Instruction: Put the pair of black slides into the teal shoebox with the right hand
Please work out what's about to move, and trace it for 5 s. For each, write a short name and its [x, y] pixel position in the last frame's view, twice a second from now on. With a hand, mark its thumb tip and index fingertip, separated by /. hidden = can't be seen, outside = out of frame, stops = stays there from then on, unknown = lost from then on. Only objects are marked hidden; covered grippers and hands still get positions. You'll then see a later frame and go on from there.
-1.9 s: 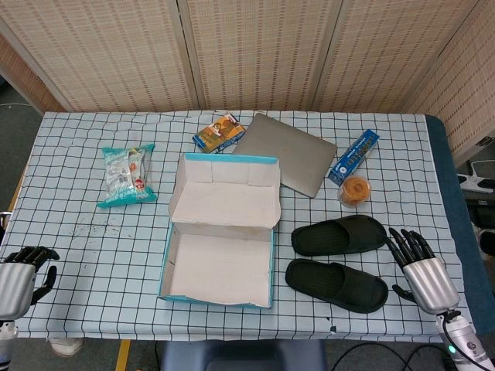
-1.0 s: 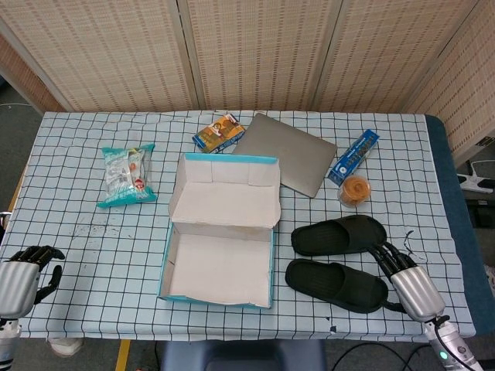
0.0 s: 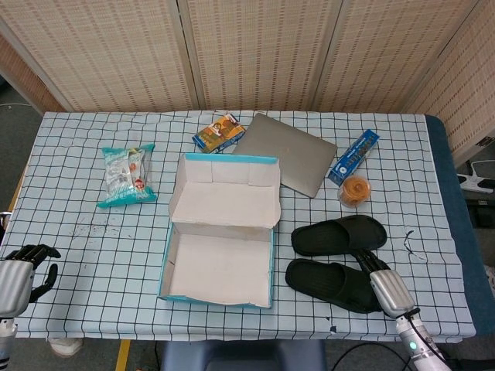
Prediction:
black slide: [338, 285] [336, 284] [331, 281] [329, 278] [335, 276] [344, 271] [311, 265] [239, 271] [216, 273] [223, 272] [225, 272]
right robot hand: [364, 305]/[351, 251] [356, 301]/[344, 253] [347, 297]/[335, 254] [342, 295]/[329, 255] [350, 293]/[339, 255] [362, 290]/[351, 253] [334, 284]/[315, 249] [260, 280]/[239, 251] [233, 279]/[213, 251] [241, 276]/[223, 249] [245, 273]/[219, 244]

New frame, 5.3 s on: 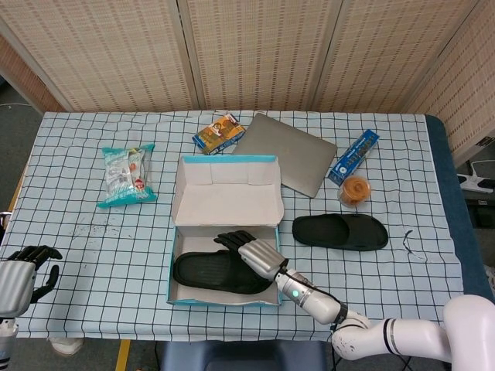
black slide: [340, 232] [340, 232] [340, 232] [340, 232] [340, 232] [341, 232] [336, 226] [298, 225] [235, 235] [216, 239] [220, 241]
right robot hand: [246, 271]/[213, 240] [252, 270]/[221, 235] [314, 270]/[297, 219] [350, 255]/[336, 206] [344, 253]/[331, 206] [342, 251]/[332, 211] [338, 249]/[328, 212] [299, 253]/[288, 216] [235, 262]/[221, 227] [216, 264]/[200, 231] [219, 264]/[203, 231]

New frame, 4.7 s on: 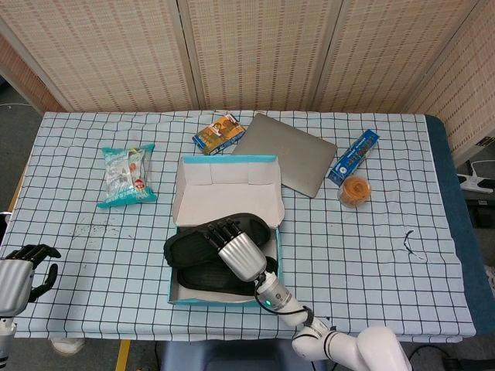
black slide: [218, 242] [221, 241] [220, 248] [222, 250] [226, 246] [230, 246] [230, 249] [227, 256] stops
right robot hand: [217, 265]/[201, 233] [220, 263]/[204, 230] [218, 269]/[202, 235] [220, 270]/[204, 237] [226, 263]/[209, 225] [239, 256]/[223, 216] [242, 258]/[227, 217] [244, 263]/[222, 226] [233, 274]/[215, 251] [232, 277]/[217, 257] [246, 271]/[229, 249]

